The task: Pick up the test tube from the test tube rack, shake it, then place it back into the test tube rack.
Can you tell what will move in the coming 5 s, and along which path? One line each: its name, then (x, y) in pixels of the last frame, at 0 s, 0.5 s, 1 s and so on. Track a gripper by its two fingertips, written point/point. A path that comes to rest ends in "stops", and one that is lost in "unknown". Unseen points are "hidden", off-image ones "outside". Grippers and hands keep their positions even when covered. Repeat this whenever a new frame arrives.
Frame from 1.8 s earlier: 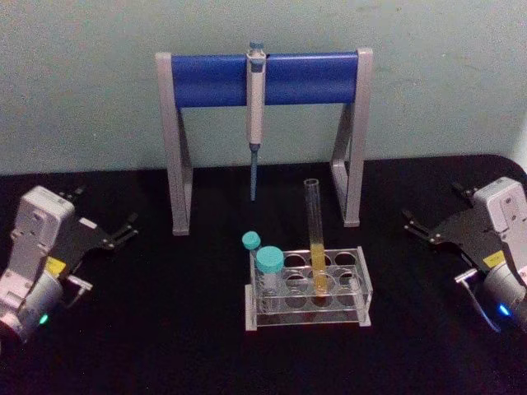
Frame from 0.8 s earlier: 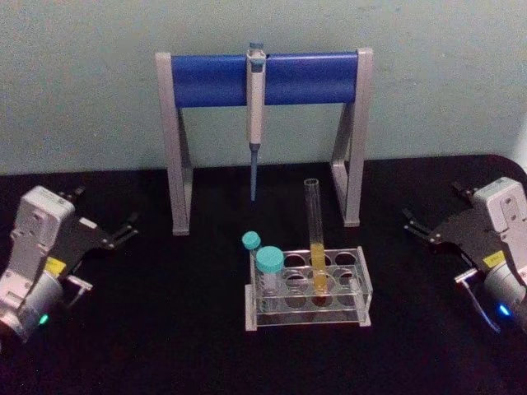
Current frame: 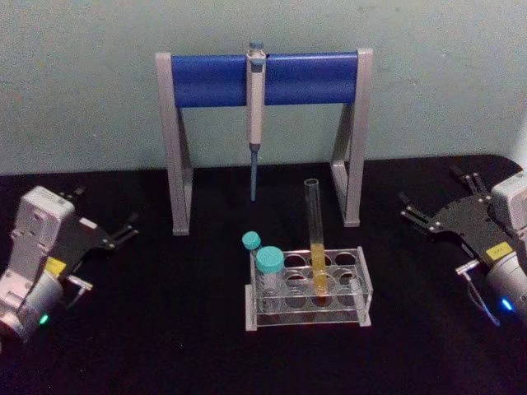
glass test tube with yellow liquid: (316, 243) (316, 243) (316, 243) (316, 243) (316, 243) (316, 243) (316, 243) (316, 243) (317, 242) (318, 241) (320, 230)
robot's right gripper: (404, 195)/(453, 168) (364, 189)/(409, 158) (327, 205)/(366, 173) (306, 212)/(343, 182) (296, 215)/(332, 186) (293, 215)/(329, 188) (291, 217)/(327, 190) (292, 216)/(326, 190) (299, 210)/(318, 195) (306, 206)/(315, 200) (307, 206)/(315, 199)

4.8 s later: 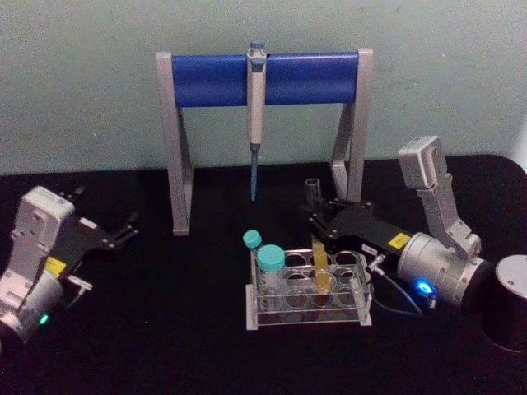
glass test tube with yellow liquid: (318, 241) (323, 214) (328, 186) (330, 169) (351, 192) (361, 183) (349, 153) (337, 181) (382, 188) (361, 165) (359, 177)
robot's right gripper: (306, 206)/(315, 200) (313, 190)/(322, 183) (339, 137)/(350, 131) (322, 140)/(332, 132) (331, 173)/(339, 164) (381, 141)/(391, 133) (343, 122)/(354, 114) (324, 158)/(332, 148) (373, 156)/(382, 147) (359, 129)/(369, 122) (326, 147)/(334, 140)

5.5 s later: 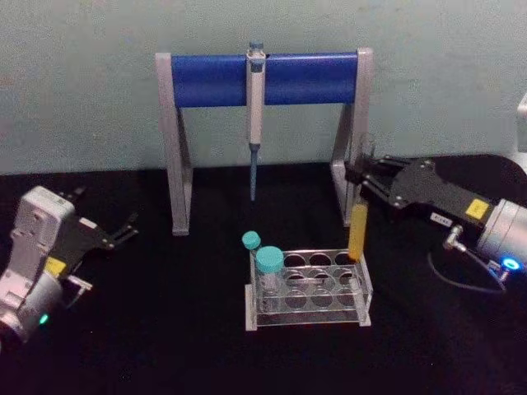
glass test tube with yellow liquid: (361, 197) (361, 172) (333, 179) (337, 201) (337, 200) (327, 206) (323, 214) (320, 223) (316, 232) (316, 239) (316, 243)
robot's right gripper: (353, 165)/(361, 157) (354, 139)/(364, 132) (321, 148)/(330, 141) (334, 169)/(342, 160) (328, 169)/(336, 160) (318, 176)/(325, 168) (312, 185)/(319, 177) (309, 196)/(316, 187) (306, 203)/(313, 195) (305, 211)/(312, 202) (305, 213)/(312, 205)

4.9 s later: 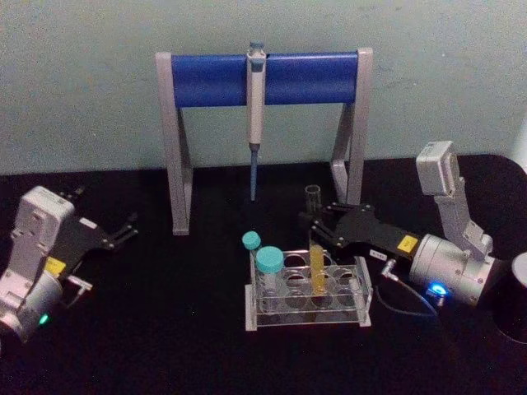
robot's right gripper: (304, 213)/(311, 205) (304, 214)/(311, 206) (304, 214)/(312, 206) (296, 220)/(316, 198) (292, 226)/(322, 193) (306, 204)/(341, 170) (369, 176)/(414, 152) (383, 213)/(427, 196) stops

